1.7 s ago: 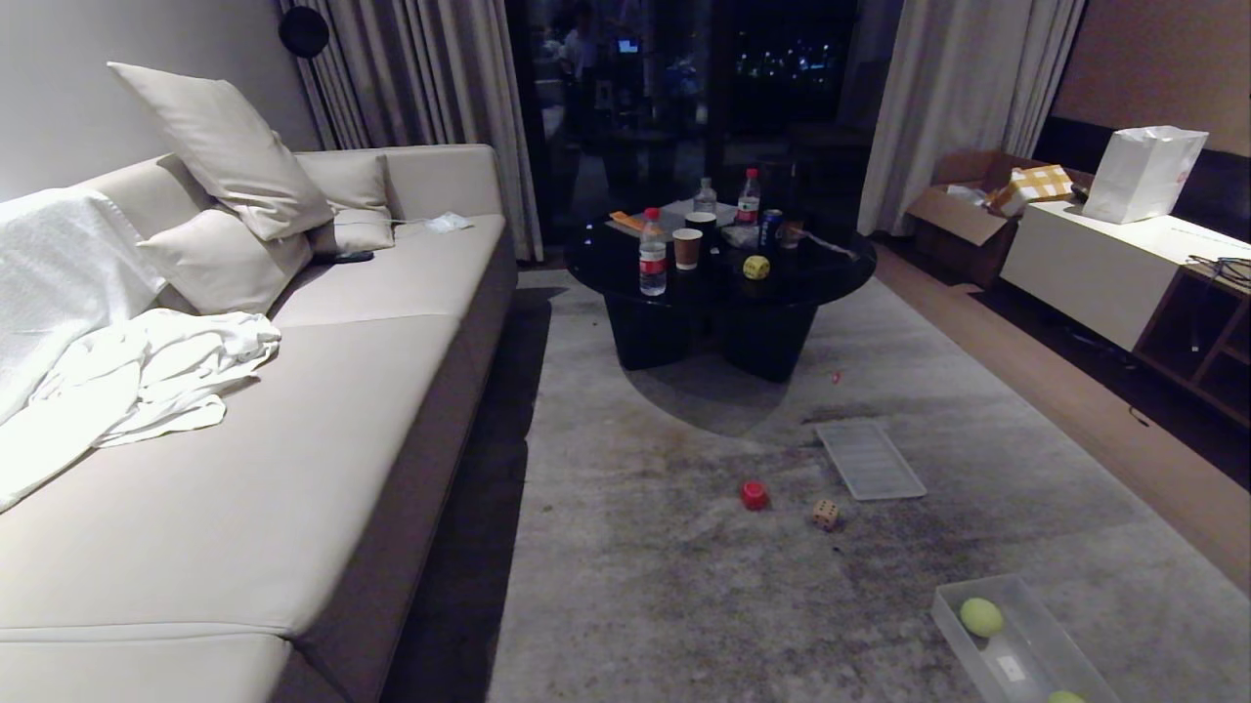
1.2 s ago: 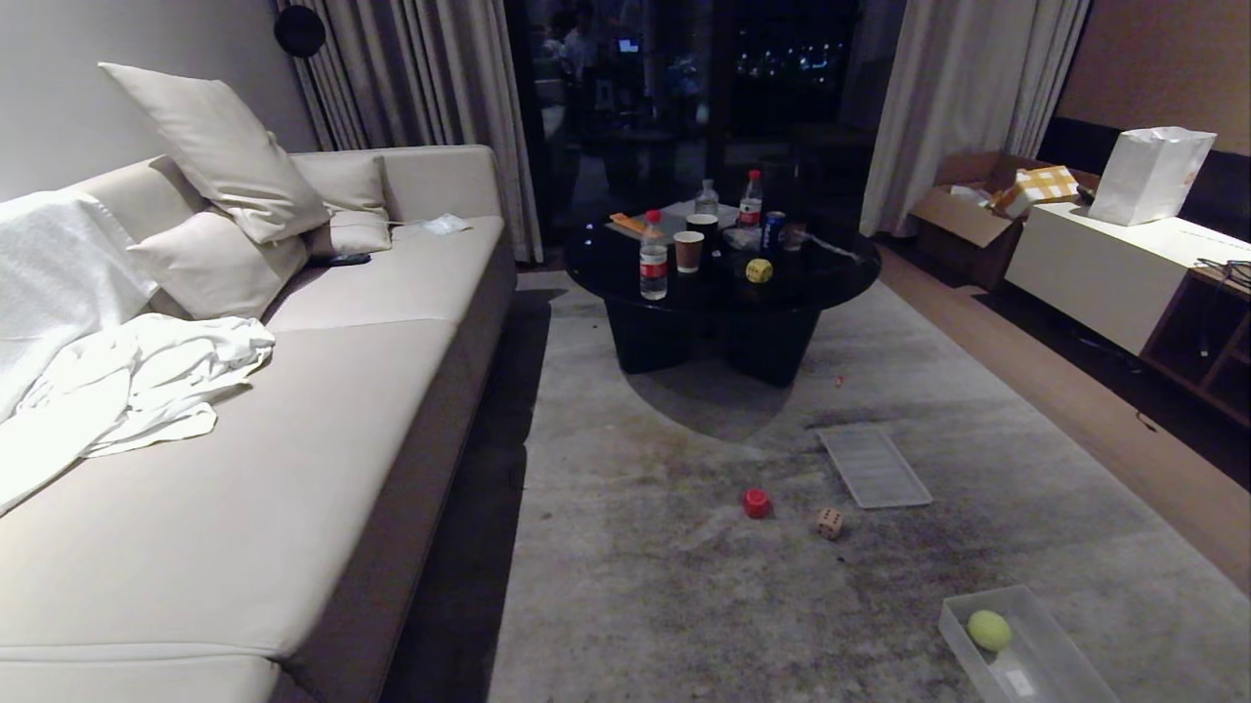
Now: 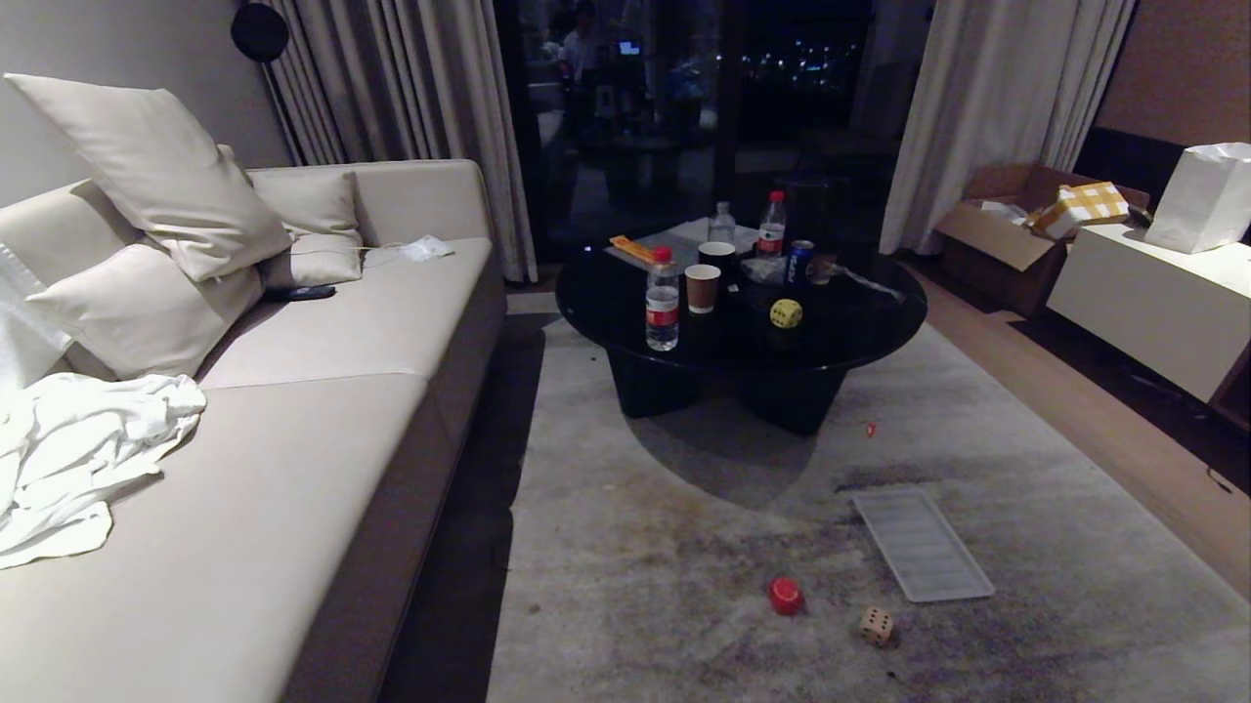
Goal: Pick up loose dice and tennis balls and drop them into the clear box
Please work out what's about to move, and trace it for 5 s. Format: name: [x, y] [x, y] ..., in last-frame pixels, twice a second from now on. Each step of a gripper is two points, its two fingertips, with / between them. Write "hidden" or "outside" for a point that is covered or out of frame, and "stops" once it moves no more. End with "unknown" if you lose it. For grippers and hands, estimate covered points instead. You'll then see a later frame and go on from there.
red die: [786, 596] [800, 646] [807, 666] [809, 664] [810, 635] [812, 608] [814, 581] [817, 557] [824, 532] [829, 512] [840, 492]

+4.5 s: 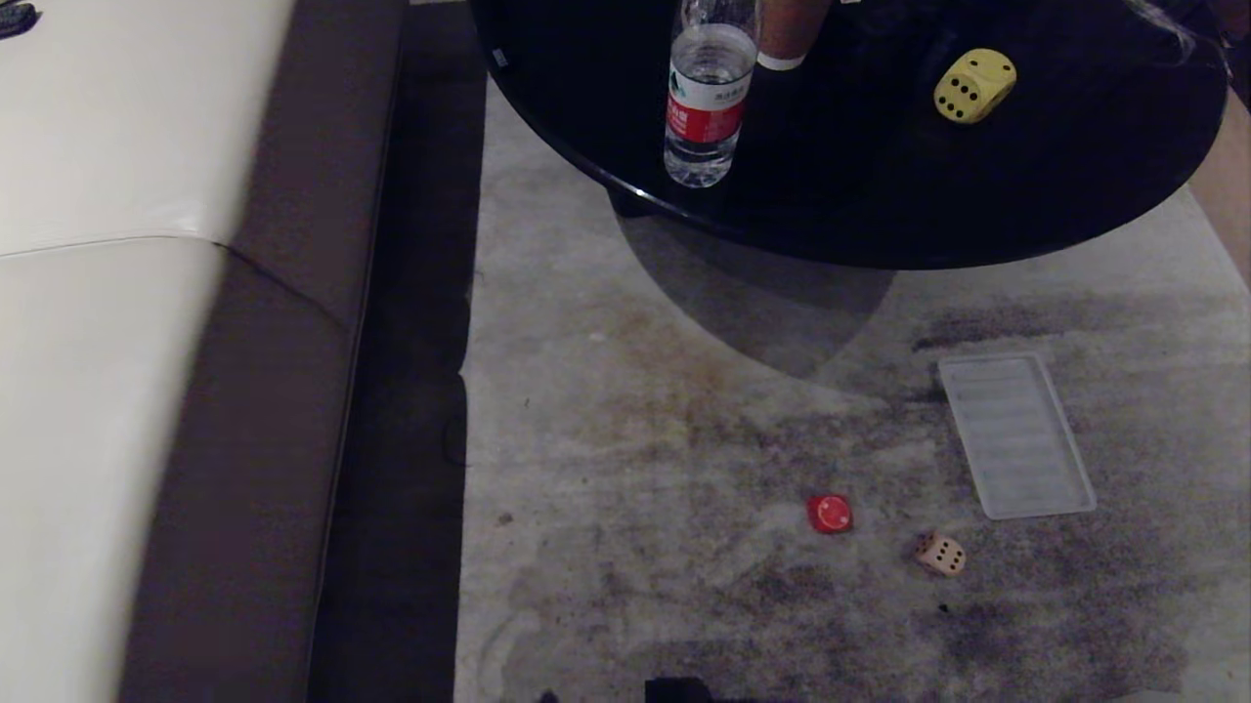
red die: [829, 514] [839, 493] [846, 480] [850, 471] stops
robot's right gripper: outside outside outside outside outside [1163, 547]/[1165, 547] [1044, 535]/[1046, 535] [922, 516]/[933, 516] [863, 515]/[915, 523] [824, 492]/[887, 504] [830, 487]/[897, 484]

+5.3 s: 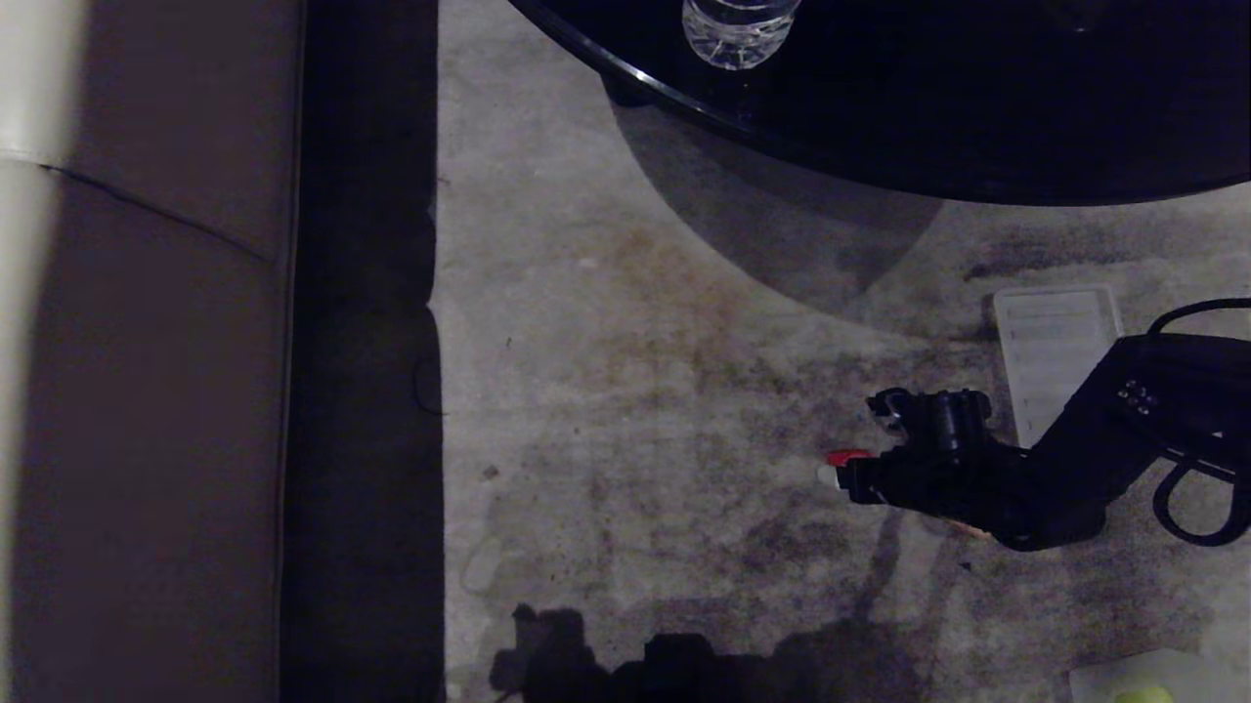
red die: [850, 471] [850, 471] [850, 471] [904, 477] [1084, 575] hidden hidden hidden hidden hidden hidden
robot's right gripper: [824, 476]/[891, 471] [817, 477]/[883, 473] [834, 475]/[868, 473] [879, 481]/[918, 479] [1035, 549]/[1089, 550] outside outside outside stops

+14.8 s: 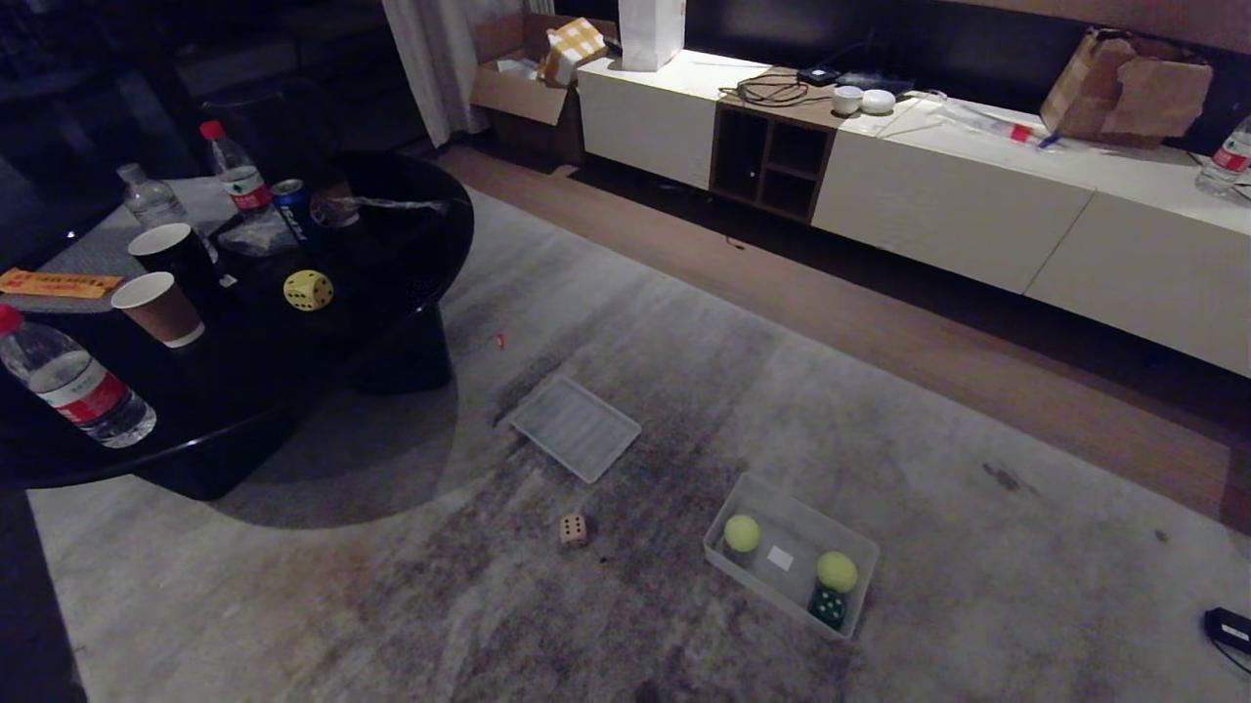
robot's right gripper: outside outside outside outside outside outside outside outside outside outside [1108, 506]/[1159, 521]

